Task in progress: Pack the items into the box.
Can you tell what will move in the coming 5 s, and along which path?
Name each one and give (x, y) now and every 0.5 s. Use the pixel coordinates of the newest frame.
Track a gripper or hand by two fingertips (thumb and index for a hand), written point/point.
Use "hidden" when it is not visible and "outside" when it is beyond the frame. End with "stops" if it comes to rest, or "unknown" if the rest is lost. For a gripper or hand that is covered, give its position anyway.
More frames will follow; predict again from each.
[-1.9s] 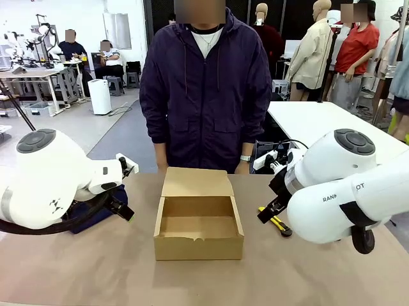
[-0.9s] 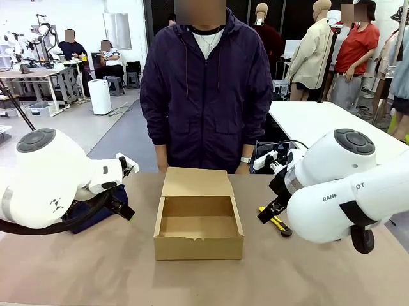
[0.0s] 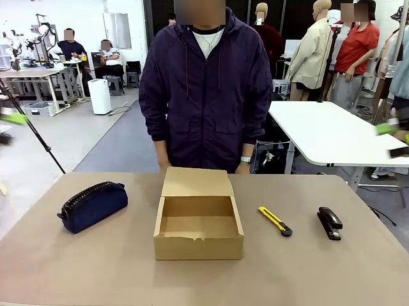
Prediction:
hand on the left: (169, 176)/(166, 183) (174, 115)/(174, 108) (141, 159)/(118, 175) (137, 160)/(113, 173) (137, 160)/(113, 173) (141, 159)/(119, 171) (158, 169)/(148, 178) (169, 175)/(166, 182) (175, 175)/(172, 182) stops
robot's left gripper: (21, 123)/(8, 143) outside outside outside outside (51, 163)/(27, 166) (75, 185)/(51, 179) (73, 182)/(48, 176) (89, 186)/(77, 174) (94, 189)/(85, 176) (95, 200)/(85, 187)
robot's right gripper: (389, 156)/(378, 133) outside outside stops

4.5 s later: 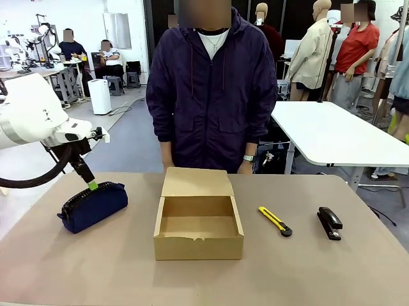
navy blue pencil case: (94, 207) (94, 207) (94, 207) (94, 207) (93, 207) (90, 205) (60, 182) (56, 170) (73, 170) (141, 172) (182, 188)
hand on the left: (174, 175)/(171, 183) (175, 174)/(172, 182) (176, 173)/(172, 181) (168, 174)/(165, 182) (165, 175)/(162, 182) (170, 175)/(167, 182) stops
robot's left gripper: (94, 189)/(85, 176) (95, 200)/(85, 187) (99, 217)/(90, 204) (99, 215)/(92, 204) (97, 213)/(93, 207) (94, 211)/(91, 208) (64, 185)/(60, 183) (54, 178)/(50, 177) (68, 178)/(64, 176) (152, 177)/(151, 174) (186, 193)/(186, 188)

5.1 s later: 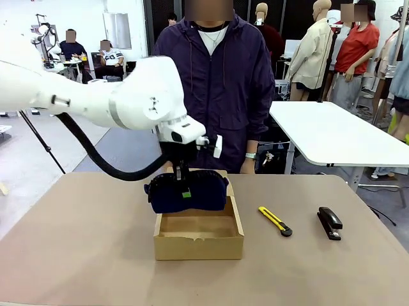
navy blue pencil case: (188, 192) (196, 212) (199, 221) stops
hand on the left: (173, 175)/(170, 182) (172, 175)/(169, 182) (172, 175)/(169, 182) (172, 175)/(169, 182) (172, 175)/(169, 182) (172, 175)/(169, 182) (172, 175)/(169, 182) (171, 175)/(168, 183) (169, 175)/(166, 183) (167, 173)/(163, 181) (162, 172)/(158, 180)
hand on the right: (240, 175)/(243, 183) (240, 175)/(243, 183) (240, 175)/(243, 183) (240, 175)/(243, 183) (239, 175)/(242, 183) (238, 175)/(242, 183) (238, 175)/(242, 183) (235, 174)/(240, 180) (234, 173)/(241, 179) (242, 172)/(256, 183) (247, 175)/(265, 190)
robot's left gripper: (188, 197)/(189, 192) (196, 217)/(197, 213) (199, 227)/(201, 219) (196, 220)/(200, 205) (196, 191)/(199, 176) (146, 132)/(136, 130) (48, 125)/(38, 144) (23, 143)/(15, 165) (28, 137)/(20, 158) stops

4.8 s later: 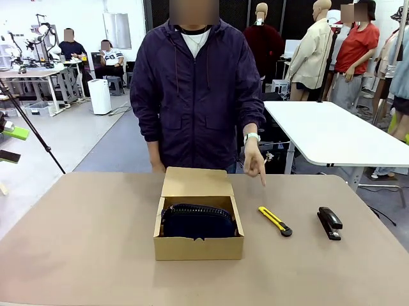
hand on the left: (165, 172)/(162, 180) (157, 172)/(153, 180) (155, 172)/(151, 181) (157, 172)/(154, 181) (163, 174)/(160, 182) (168, 175)/(164, 182) (168, 175)/(165, 183) (169, 176)/(166, 183) stops
hand on the right: (247, 171)/(265, 185) (247, 180)/(265, 196) (247, 185)/(265, 200) (247, 184)/(265, 200) (244, 177)/(254, 188) (240, 173)/(245, 180) (236, 174)/(241, 182) (237, 174)/(242, 182) stops
robot's right gripper: outside outside (380, 175)/(356, 159) (320, 177)/(293, 181) (321, 176)/(295, 180) (297, 203)/(273, 208) (296, 215)/(270, 218) (296, 217)/(269, 220) (285, 215)/(263, 222) (280, 214)/(262, 224) (282, 218)/(263, 227)

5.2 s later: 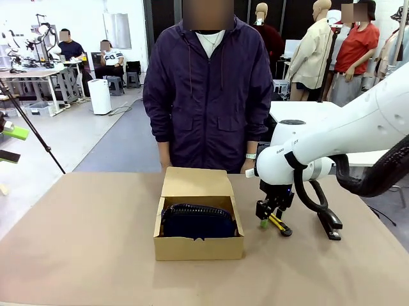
yellow utility knife: (275, 221) (276, 216) (276, 210) (284, 192) (291, 189) (256, 180) (199, 186) (202, 190) (203, 204) hidden hidden
robot's right gripper: (279, 219)/(263, 226) (274, 222)/(268, 225) (274, 221)/(268, 224) (287, 190)/(281, 192) (293, 188)/(287, 190) (257, 178)/(252, 181) (198, 184)/(197, 189) (201, 188)/(200, 193) (202, 202)/(201, 207) (203, 199)/(202, 208) (213, 183)/(210, 198)

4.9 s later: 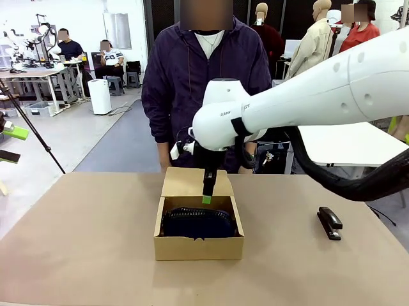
hand on the left: (171, 176)/(167, 184) (170, 176)/(167, 184) (169, 176)/(166, 184) (169, 176)/(166, 184) (169, 176)/(166, 184) (169, 175)/(166, 183) (166, 173)/(162, 181) (160, 173)/(157, 181) (155, 173)/(151, 182) (157, 173)/(153, 182) (165, 173)/(161, 182)
hand on the right: (238, 175)/(242, 183) (238, 176)/(242, 184) (238, 176)/(242, 184) (238, 176)/(242, 184) (236, 175)/(240, 183) (247, 163)/(249, 171) (288, 175)/(311, 185) (286, 175)/(308, 185) (283, 175)/(305, 184) (268, 171)/(285, 180) (239, 169)/(238, 172)
robot's right gripper: (209, 188)/(206, 202) (252, 167)/(247, 173) (343, 163)/(332, 149) (390, 187)/(380, 160) (382, 184)/(370, 159) (383, 184)/(372, 159) (383, 184)/(372, 159) (381, 192)/(365, 171) (379, 190)/(347, 192) (394, 186)/(359, 192) (372, 197)/(341, 203)

